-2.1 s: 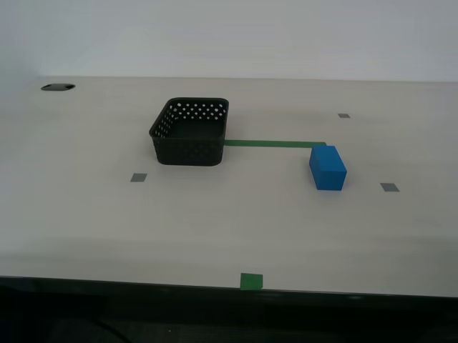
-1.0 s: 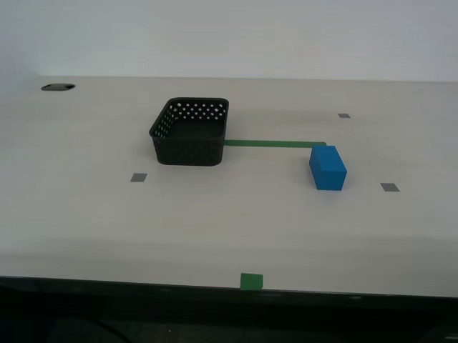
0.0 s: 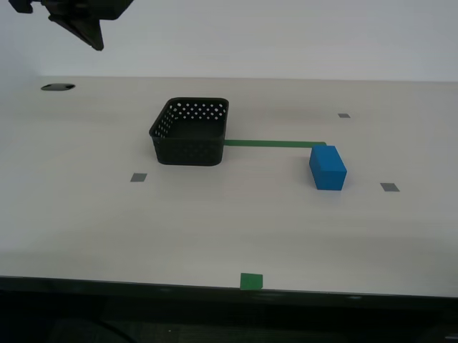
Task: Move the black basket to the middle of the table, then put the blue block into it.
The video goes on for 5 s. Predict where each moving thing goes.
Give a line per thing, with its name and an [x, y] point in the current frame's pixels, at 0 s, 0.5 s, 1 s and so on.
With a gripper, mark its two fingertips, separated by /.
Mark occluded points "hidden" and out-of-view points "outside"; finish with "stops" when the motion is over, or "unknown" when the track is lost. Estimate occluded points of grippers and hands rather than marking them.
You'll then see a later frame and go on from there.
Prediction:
black perforated basket: [190, 131] [190, 131] [190, 131] [190, 131] [190, 131] [192, 137] [228, 132] [246, 136] [264, 123] [266, 131] [266, 131]
robot's left gripper: [103, 49]/[103, 49] [152, 84]/[152, 84] [154, 112]/[170, 116] [157, 115]/[168, 117] [157, 120]/[168, 123] [170, 122]/[170, 122] [206, 111]/[206, 111] [226, 121]/[226, 121] [243, 112]/[243, 112] [235, 116]/[245, 118] [210, 7]/[210, 7]
robot's right gripper: outside [419, 27]/[419, 27] [418, 25]/[419, 25] [418, 25]/[419, 25] [418, 25]/[418, 25] [417, 25]/[417, 25] [417, 25]/[417, 26] [416, 26]/[416, 26] [417, 29]/[417, 29] [417, 29]/[417, 29] [373, 70]/[373, 70]

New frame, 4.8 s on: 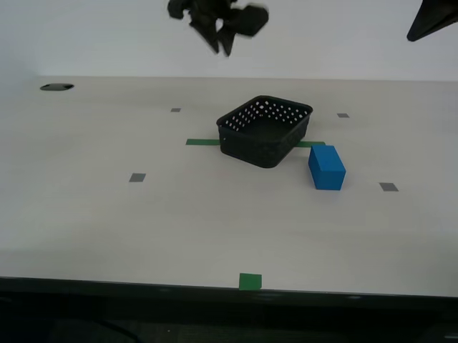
blue block: [328, 168] [328, 168] [328, 168] [328, 168] [322, 168] [320, 135] [286, 83] [277, 101] [271, 124] stops
robot's left gripper: [224, 42]/[230, 43] [189, 11]/[189, 11] [164, 4]/[164, 4] [163, 4]/[163, 4] [162, 4]/[162, 4] [161, 4]/[161, 4] [161, 4]/[161, 4] [153, 5]/[154, 5] stops
robot's right gripper: [404, 44]/[404, 44] [342, 66]/[342, 66] [316, 141]/[340, 143] [315, 165]/[346, 164] [308, 166]/[326, 167] [306, 136]/[325, 138] [272, 78]/[288, 81] [259, 78]/[275, 80] [259, 81]/[279, 84] [282, 40]/[282, 40] outside

